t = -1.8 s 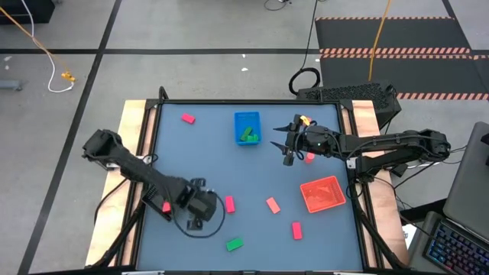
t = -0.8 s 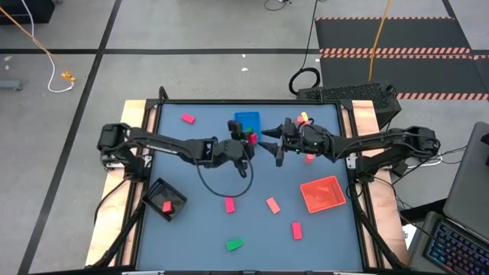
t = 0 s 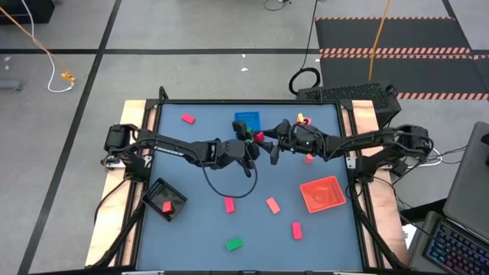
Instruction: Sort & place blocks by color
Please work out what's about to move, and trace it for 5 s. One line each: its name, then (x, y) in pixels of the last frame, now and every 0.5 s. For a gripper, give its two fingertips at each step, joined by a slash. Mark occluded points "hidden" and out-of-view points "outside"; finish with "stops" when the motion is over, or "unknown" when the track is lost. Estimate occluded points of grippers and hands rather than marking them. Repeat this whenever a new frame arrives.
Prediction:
red block: (259, 137) (260, 137) (263, 135) (274, 142) (295, 162) (312, 179) (319, 186) (318, 187) hidden hidden hidden
robot's left gripper: (260, 133)/(262, 139) (262, 136)/(263, 142) (262, 137)/(263, 143) (251, 123)/(258, 141) (255, 130)/(260, 143) (256, 130)/(262, 142) (263, 143)/(266, 156) (266, 145)/(268, 156) (267, 149)/(267, 156) (250, 137)/(250, 143) (242, 145)/(242, 152)
robot's right gripper: (257, 138)/(261, 130) (257, 136)/(261, 128) (258, 134)/(261, 128) (268, 138)/(270, 133) (296, 167)/(295, 161) (313, 189)/(312, 183) (319, 192)/(318, 183) (319, 192)/(318, 183) (308, 194)/(307, 185) (301, 205)/(297, 194) (291, 210)/(288, 199)

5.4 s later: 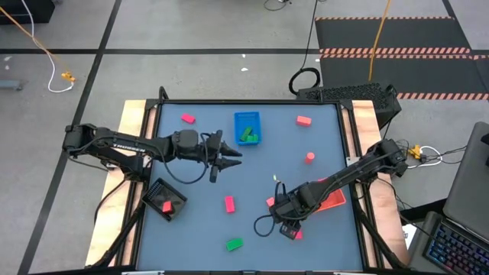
red rectangular block: (296, 230) (296, 230) hidden hidden hidden hidden hidden hidden (323, 202) stops
robot's left gripper: (242, 156)/(241, 163) (241, 164)/(240, 171) (233, 138)/(233, 146) (226, 135)/(226, 143) (227, 143)/(226, 151) (227, 143)/(226, 151) (227, 143)/(226, 151) (227, 143)/(226, 151) (227, 144)/(226, 152) stops
robot's right gripper: (292, 226)/(297, 217) (287, 232)/(295, 227) (293, 233)/(302, 230) (294, 231)/(304, 229) (292, 229)/(301, 227) (291, 230)/(293, 229) (303, 204)/(305, 203) (324, 194)/(327, 192) (323, 197)/(326, 195) (306, 174)/(309, 172) (308, 161)/(317, 154)

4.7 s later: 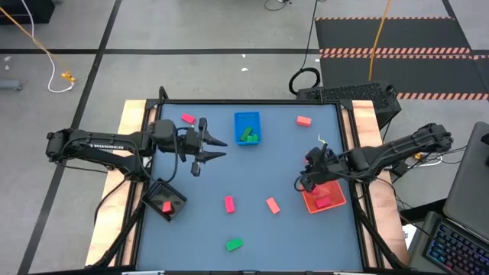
pink cylinder block: (309, 157) hidden hidden hidden hidden hidden hidden hidden hidden hidden (272, 154)
robot's right gripper: (301, 171)/(305, 167) (305, 159)/(315, 152) (306, 159)/(315, 153) (304, 157)/(312, 150) (308, 153)/(309, 152) (308, 154)/(308, 153) (303, 162)/(310, 153) (308, 165)/(317, 156) (311, 162)/(316, 157) (302, 162)/(306, 158) (268, 150)/(270, 145)

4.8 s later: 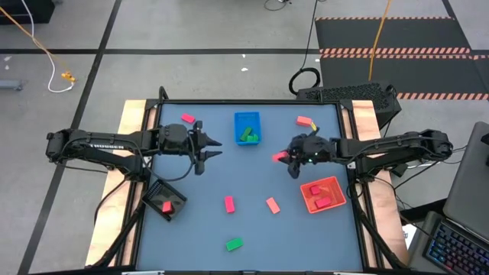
pink cylinder block: (280, 156) (260, 151) (239, 146) (237, 146) (235, 147) (235, 147) (235, 147) (228, 143) (216, 146) (211, 160) (212, 162)
robot's left gripper: (222, 145)/(222, 152) (226, 145)/(227, 153) (230, 145)/(232, 158) (229, 138)/(234, 156) (234, 143)/(238, 156) (235, 145)/(237, 152) (234, 144)/(236, 150) (232, 144)/(234, 150) (215, 142)/(217, 149) (210, 158)/(212, 165) (213, 163)/(214, 170)
robot's right gripper: (278, 157)/(280, 153) (257, 148)/(258, 143) (240, 148)/(241, 143) (238, 147)/(239, 142) (235, 147)/(236, 142) (235, 149)/(236, 144) (235, 150)/(236, 143) (236, 150)/(237, 144) (238, 150)/(239, 144) (240, 150)/(242, 144) (247, 163)/(246, 155)

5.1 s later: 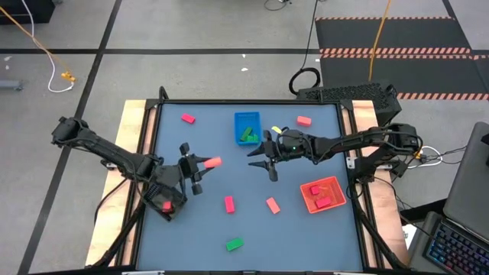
pink cylinder block: (212, 162) (197, 174) (181, 187) (165, 193) (164, 193) (162, 199) stops
robot's left gripper: (212, 160)/(214, 167) (208, 178)/(208, 185) (180, 186)/(181, 192) (162, 192)/(163, 198) (167, 184)/(170, 202) (202, 175)/(200, 193) (222, 180)/(218, 196) (232, 188)/(223, 201) (240, 195)/(228, 205) (236, 198)/(224, 207) (235, 207)/(222, 214)
robot's right gripper: (248, 162)/(247, 155) (251, 162)/(250, 155) (252, 162)/(251, 155) (252, 162)/(251, 155) (251, 162)/(251, 155) (250, 155)/(250, 148) (250, 150)/(251, 143) (263, 130)/(266, 124) (283, 130)/(286, 124) (290, 133)/(293, 128) (290, 137)/(292, 131)

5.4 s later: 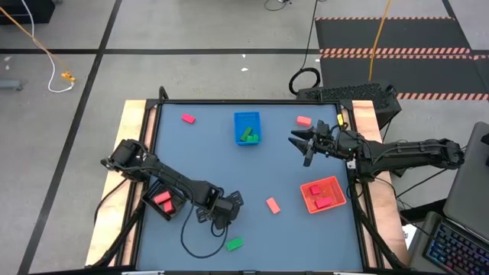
red rectangular block: hidden (246, 177) (252, 158) (256, 142) (256, 138) (256, 134) (258, 136) (264, 141) (284, 153) (305, 171) (317, 191)
robot's left gripper: (232, 207)/(223, 211) (235, 190)/(230, 194) (253, 148)/(253, 155) (256, 140)/(256, 147) (256, 129)/(258, 136) (256, 131)/(258, 137) (258, 134)/(259, 140) (239, 122)/(247, 138) (238, 128)/(242, 140) (244, 128)/(248, 138) (239, 120)/(243, 130)
robot's right gripper: (290, 137)/(292, 131) (290, 136)/(292, 130) (280, 143)/(283, 135) (266, 138)/(271, 128) (253, 141)/(258, 131) (254, 136)/(258, 128) (255, 132)/(258, 127) (259, 138)/(261, 133) (287, 154)/(288, 149) (303, 171)/(305, 166) (324, 194)/(326, 192)

